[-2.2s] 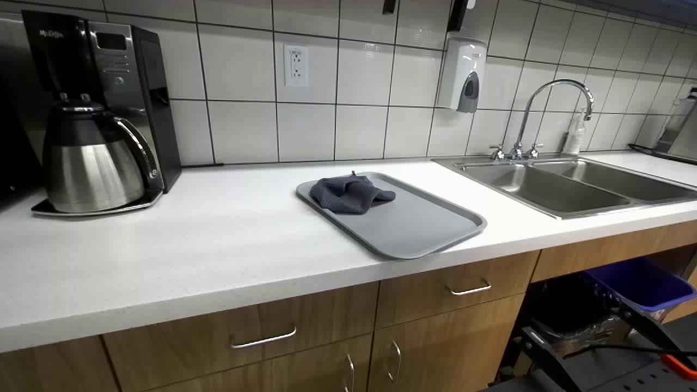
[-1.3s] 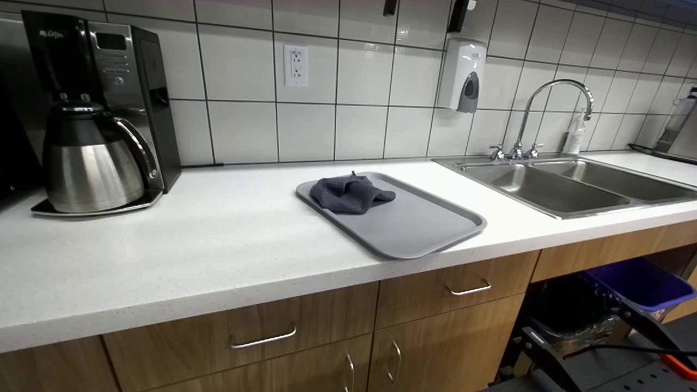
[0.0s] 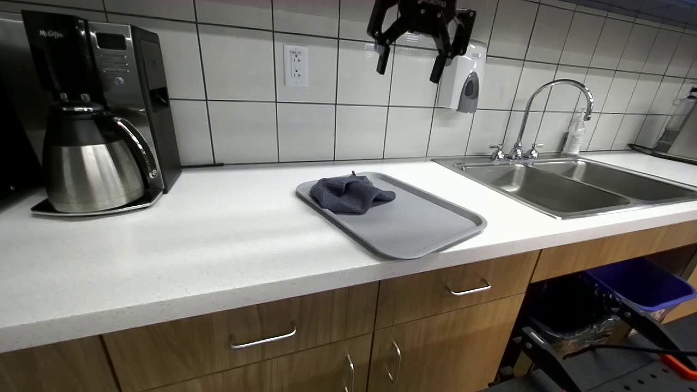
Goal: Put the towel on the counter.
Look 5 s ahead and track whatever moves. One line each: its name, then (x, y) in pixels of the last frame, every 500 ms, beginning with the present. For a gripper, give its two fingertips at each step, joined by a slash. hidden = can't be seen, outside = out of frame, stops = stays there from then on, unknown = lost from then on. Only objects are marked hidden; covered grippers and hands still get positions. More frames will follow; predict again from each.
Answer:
gripper: (431, 81)/(383, 74) (417, 106)/(374, 102) (407, 127)/(367, 127) (396, 146)/(357, 145) (380, 161)/(342, 159) (371, 175)/(334, 171) (365, 186)/(330, 183) (365, 194)/(330, 191) (367, 202)/(335, 200) (356, 200)/(344, 199) (352, 197)/(347, 196)

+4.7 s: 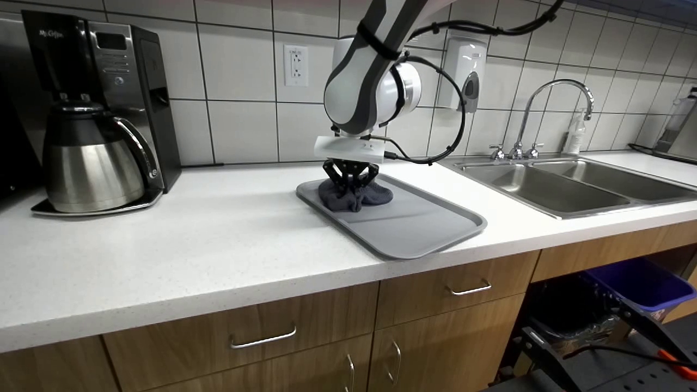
dark blue towel: (352, 193) (351, 190) (332, 180) (311, 169) (294, 170) (279, 180) (265, 191) (260, 205) (261, 222) (261, 236) (261, 236)
gripper: (353, 199)/(347, 198) (350, 192)/(346, 192) (340, 179)/(335, 179) (317, 166)/(311, 166) (283, 160)/(277, 160) (260, 169)/(253, 169) (255, 183)/(247, 184) (262, 205)/(254, 206) (272, 215)/(250, 218) (283, 199)/(234, 203) (293, 180)/(245, 181)

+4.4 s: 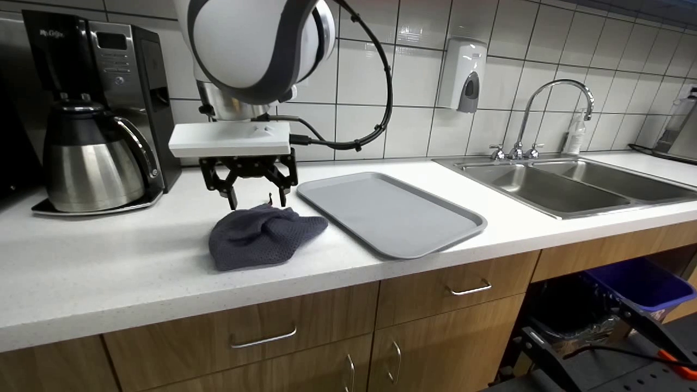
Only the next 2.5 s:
gripper: (281, 203)/(236, 207) (289, 184)/(241, 185) (314, 168)/(266, 168) (347, 159)/(300, 157) (381, 142)/(335, 138) (406, 124)/(361, 117)

